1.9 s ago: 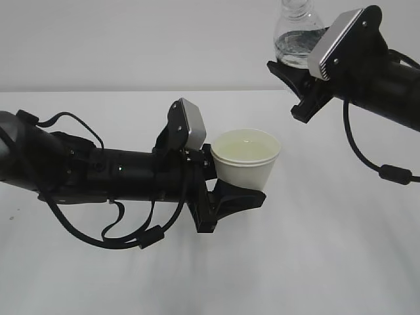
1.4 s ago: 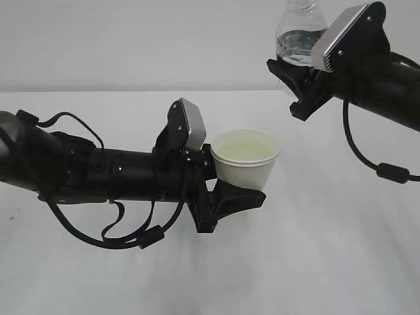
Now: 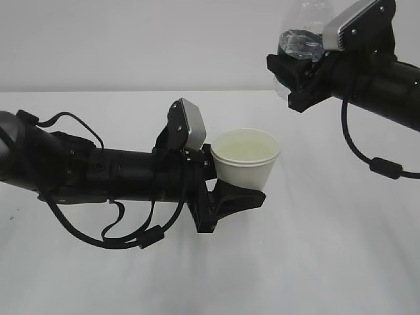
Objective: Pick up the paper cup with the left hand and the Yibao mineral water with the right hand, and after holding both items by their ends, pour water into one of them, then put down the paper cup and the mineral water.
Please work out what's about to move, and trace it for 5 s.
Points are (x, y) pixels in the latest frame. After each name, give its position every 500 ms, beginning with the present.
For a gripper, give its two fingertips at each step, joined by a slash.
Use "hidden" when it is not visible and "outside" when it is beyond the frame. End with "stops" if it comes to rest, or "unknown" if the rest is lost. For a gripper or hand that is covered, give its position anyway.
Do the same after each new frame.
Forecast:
white paper cup: (245, 165) (245, 165) (245, 165) (242, 157) (240, 150) (233, 141) (209, 126) (184, 110) (163, 99) (148, 94) (134, 91)
clear water bottle with green label: (303, 45) (302, 48) (301, 49) (301, 50) (301, 51) (301, 52) (302, 54) stops
robot's left gripper: (249, 173)/(259, 195) (249, 173)/(259, 195) (249, 173)/(259, 195) (248, 173)/(259, 195) (246, 164)/(258, 184) (241, 150)/(256, 167) (216, 131)/(231, 145) (187, 117)/(202, 128) (171, 112)/(187, 121) (156, 107)/(172, 116) (141, 103)/(156, 111)
robot's right gripper: (273, 62)/(294, 45) (271, 63)/(291, 48) (269, 64)/(290, 50) (268, 66)/(288, 52) (268, 68)/(288, 54) (270, 68)/(290, 54) (270, 69)/(290, 56) (272, 72)/(292, 58) stops

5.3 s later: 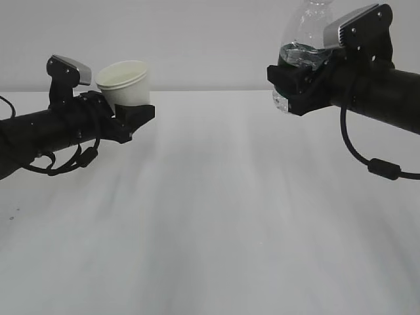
white paper cup: (126, 89) (115, 85) (94, 81) (79, 86) (79, 91) (78, 93) (77, 94) (76, 96) (73, 102) (70, 109) (68, 123)
clear water bottle with green label: (304, 56) (304, 56) (304, 56) (304, 56) (304, 57) (305, 59) (305, 60) (306, 62) stops
robot's left gripper: (133, 102)/(149, 110) (122, 98)/(138, 105) (101, 95)/(118, 101) (86, 99)/(103, 104) (83, 103)/(101, 109) (86, 111)/(104, 116) (82, 102)/(100, 107) (81, 107)/(99, 111) (76, 104)/(94, 108) (74, 120)/(92, 123) (67, 131)/(86, 133)
robot's right gripper: (272, 73)/(293, 60) (272, 73)/(293, 60) (272, 73)/(293, 60) (273, 74)/(293, 61) (273, 75)/(293, 62) (274, 78)/(294, 64) (274, 79)/(295, 65) (275, 79)/(295, 66) (275, 81)/(296, 68) stops

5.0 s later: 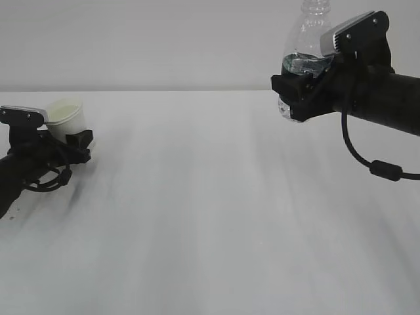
white paper cup: (68, 123) (67, 128) (66, 133) (66, 133) stops
clear water bottle with green label: (306, 64) (306, 65) (306, 65) (306, 65) (306, 65) (306, 65) (306, 65) (306, 65) (306, 65) (308, 63) (314, 58)
robot's left gripper: (67, 131)/(86, 133) (66, 137)/(85, 139) (66, 141)/(85, 142) (65, 141)/(86, 142) (56, 139)/(85, 140) (54, 126)/(82, 127) (52, 140)/(80, 141) (48, 144)/(76, 145) (41, 142)/(71, 144) (36, 133)/(65, 135) (43, 124)/(70, 129)
robot's right gripper: (276, 83)/(296, 70) (277, 84)/(297, 71) (277, 84)/(297, 71) (277, 84)/(297, 71) (277, 84)/(297, 71) (277, 84)/(297, 71) (277, 84)/(297, 71) (277, 84)/(297, 71) (277, 84)/(297, 71) (278, 82)/(298, 70) (283, 75)/(305, 65)

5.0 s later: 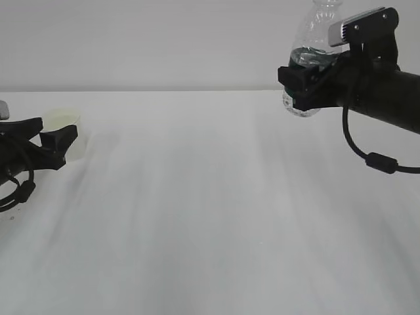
clear water bottle with green label: (314, 58) (323, 60) (337, 61) (357, 59) (372, 66) (362, 89) (351, 106) (345, 120) (343, 126) stops
robot's left gripper: (43, 124)/(70, 129) (47, 115)/(75, 123) (56, 116)/(82, 124) (56, 116)/(82, 124) (56, 116)/(82, 124) (56, 116)/(82, 124) (55, 114)/(82, 122) (43, 103)/(72, 110) (35, 101)/(63, 105) (30, 100)/(58, 103) (30, 100)/(58, 103)
robot's right gripper: (283, 75)/(305, 65) (293, 75)/(316, 67) (304, 79)/(328, 70) (328, 77)/(353, 70) (343, 84)/(368, 78) (337, 104)/(360, 99) (328, 122)/(350, 117) (323, 134)/(344, 130) (320, 139)/(341, 135) (324, 139)/(345, 135) (320, 136)/(341, 132)

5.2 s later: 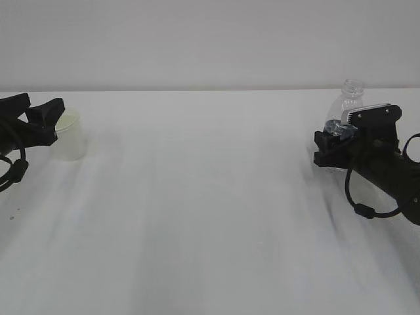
clear water bottle with green label: (342, 127) (340, 125) (332, 118) (335, 124) stops
robot's left gripper: (30, 100)/(58, 103) (31, 100)/(58, 103) (31, 100)/(58, 103) (31, 100)/(58, 103) (31, 100)/(58, 103) (18, 74)/(47, 79) (10, 64)/(40, 69) (1, 59)/(32, 65) outside/(18, 53) outside/(8, 48) outside
robot's right gripper: (319, 138)/(340, 133) (318, 136)/(340, 131) (315, 126)/(344, 119) (317, 131)/(346, 125) (320, 130)/(350, 123) (324, 136)/(354, 129) (327, 139)/(358, 131) (333, 138)/(366, 130) (340, 129)/(374, 120) (348, 124)/(385, 115) (356, 107)/(394, 97)

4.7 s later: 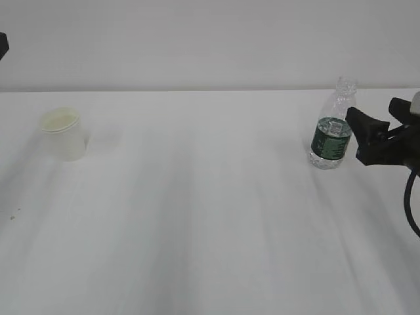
robot's left gripper: outside/(1, 38) outside outside outside outside outside outside outside outside outside outside
robot's right gripper: (351, 117)/(388, 107) (360, 103)/(399, 92) (375, 88)/(418, 76) (388, 83)/outside (399, 86)/outside (418, 81)/outside outside outside outside outside outside

